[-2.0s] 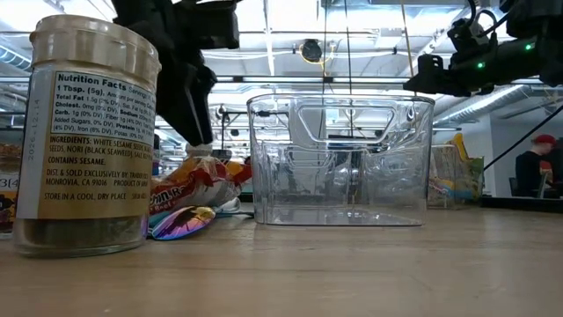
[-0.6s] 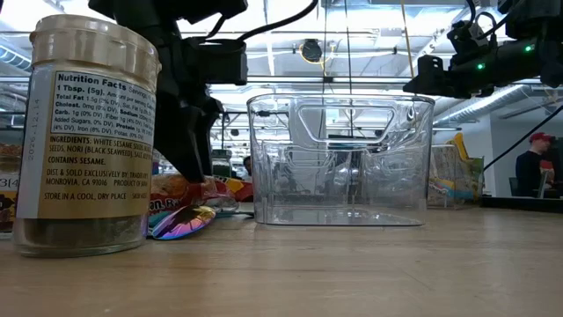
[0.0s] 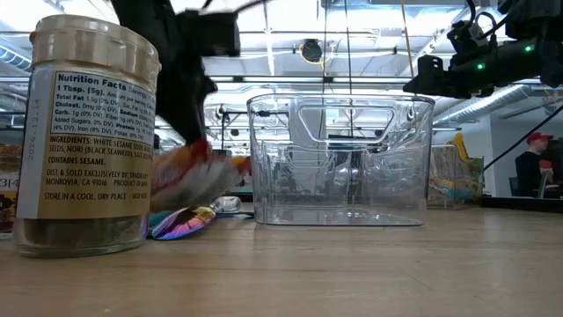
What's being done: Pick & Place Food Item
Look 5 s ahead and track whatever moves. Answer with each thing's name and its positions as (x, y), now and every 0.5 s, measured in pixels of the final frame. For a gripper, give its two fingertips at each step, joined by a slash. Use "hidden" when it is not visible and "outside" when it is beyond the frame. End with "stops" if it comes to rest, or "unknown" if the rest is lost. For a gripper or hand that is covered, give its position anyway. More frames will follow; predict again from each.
red and white ramen packet: (190, 178) (212, 89) (255, 7) (273, 24) (273, 29) (274, 31) (275, 30) (283, 25) (321, 26) (367, 67) (405, 128)
robot's left gripper: (208, 145)/(207, 145) (220, 31)/(220, 31) outside outside outside outside outside outside outside outside outside
robot's right gripper: (403, 89)/(423, 91) (403, 88)/(422, 90) (384, 48)/(389, 66) (354, 14)/(341, 34) outside/(315, 20) outside/(316, 14) outside/(319, 8) outside outside (354, 39)/(354, 39) (410, 94)/(410, 94)

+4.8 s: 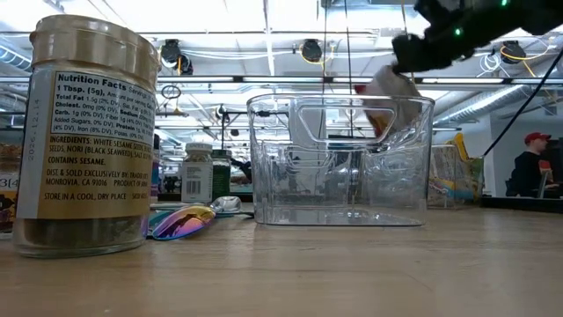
red and white ramen packet: (391, 106) (427, 160) (429, 169) (429, 167) stops
robot's left gripper: outside outside outside outside outside outside outside (170, 26)/(160, 12) outside outside outside
robot's right gripper: (395, 72)/(395, 72) (435, 123)/(435, 123) (450, 144)/(450, 144) (444, 139)/(446, 138) (430, 130)/(450, 126) (408, 86)/(429, 86) (389, 10)/(386, 29) (394, 0)/(386, 22) outside/(386, 21) (391, 3)/(383, 27) (390, 5)/(383, 29)

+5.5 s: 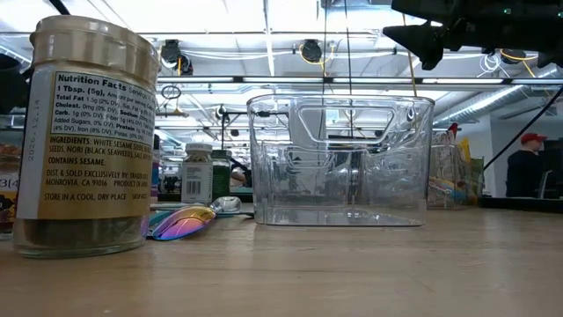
orange ramen packet: hidden hidden (67, 125) (106, 183) hidden hidden hidden hidden (119, 145) (151, 53) (227, 24)
robot's left gripper: outside outside (26, 49)/(26, 48) (85, 3)/(82, 0) (57, 100)/(52, 91) (75, 157)/(78, 147) (86, 181)/(92, 173) (88, 181)/(88, 180) (112, 106)/(112, 106) (145, 11)/(145, 11) outside
robot's right gripper: (390, 5)/(383, 29) (390, 5)/(383, 29) (390, 5)/(382, 29) (390, 5)/(382, 29) (391, 4)/(382, 30) (392, 3)/(382, 29) (392, 3)/(382, 29) (392, 3)/(382, 29) (392, 3)/(382, 29) outside/(385, 22) outside/(361, 21)

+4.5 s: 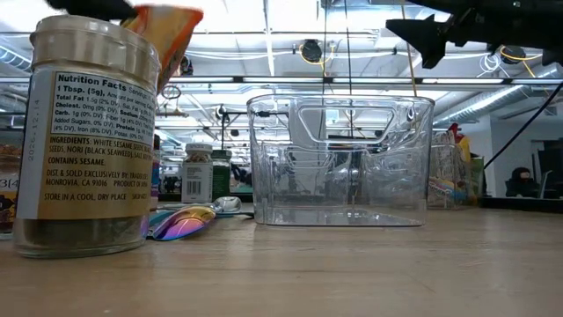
orange ramen packet: (151, 53) (227, 24) (268, 57) (268, 57) (279, 55) (305, 54) (347, 70) (401, 114) (423, 144) (426, 153) (426, 153)
robot's left gripper: (145, 11)/(145, 11) outside (259, 25)/(259, 25) (260, 21)/(260, 21) (260, 20)/(260, 20) (259, 8)/outside (247, 2)/outside (248, 8)/outside (247, 10)/outside stops
robot's right gripper: outside/(385, 22) outside/(361, 21) (301, 11)/(304, 40) (297, 6)/(300, 30) (299, 20)/(300, 25) (301, 25)/(302, 25) (360, 28)/(360, 28) (414, 88)/(414, 88) (432, 113)/(432, 113) (438, 130)/(438, 130) (432, 121)/(448, 119)

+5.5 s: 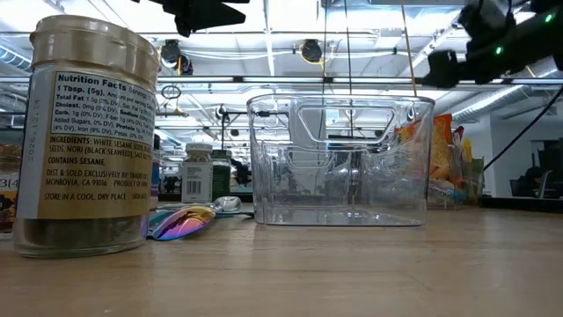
robot's left gripper: (246, 16)/outside (243, 25)/(246, 6) (174, 70)/(188, 61) (147, 118)/(166, 109) (135, 143)/(157, 140) (149, 143)/(168, 138) (153, 144)/(171, 136) (152, 146)/(170, 140) (158, 146)/(175, 138) (147, 151)/(162, 149) (153, 150)/(158, 149)
robot's right gripper: (421, 81)/(446, 77) (409, 4)/(414, 18) outside/(413, 13) outside/(413, 14) (406, 4)/(410, 21) stops

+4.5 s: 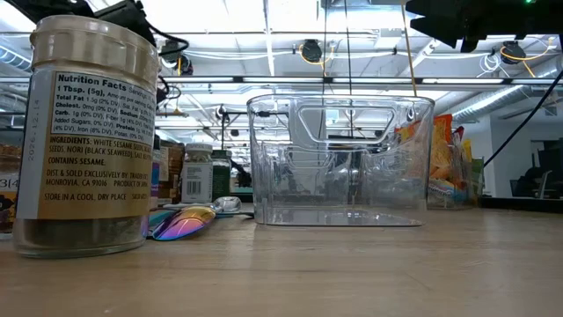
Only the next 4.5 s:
brown snack pouch: (164, 174) (164, 174) (165, 147) (195, 86) (238, 58) (270, 66) (275, 77) (274, 79) (279, 76) (289, 71)
robot's left gripper: (147, 151)/(162, 149) (153, 150)/(158, 149) (163, 124)/(163, 124) (181, 63)/(181, 63) (219, 32)/(219, 32) (255, 43)/(255, 43) (256, 53)/(256, 53) (255, 54)/(255, 54) (256, 56)/(257, 53) (247, 25)/(252, 10)
robot's right gripper: (406, 6)/(409, 22) (406, 6)/(409, 22) (406, 6)/(409, 22) (402, 11)/(406, 27) (362, 1)/(366, 19) (313, 13)/(312, 39) (288, 27)/(288, 52) (279, 46)/(281, 58) (280, 52)/(280, 52) (292, 43)/(292, 43)

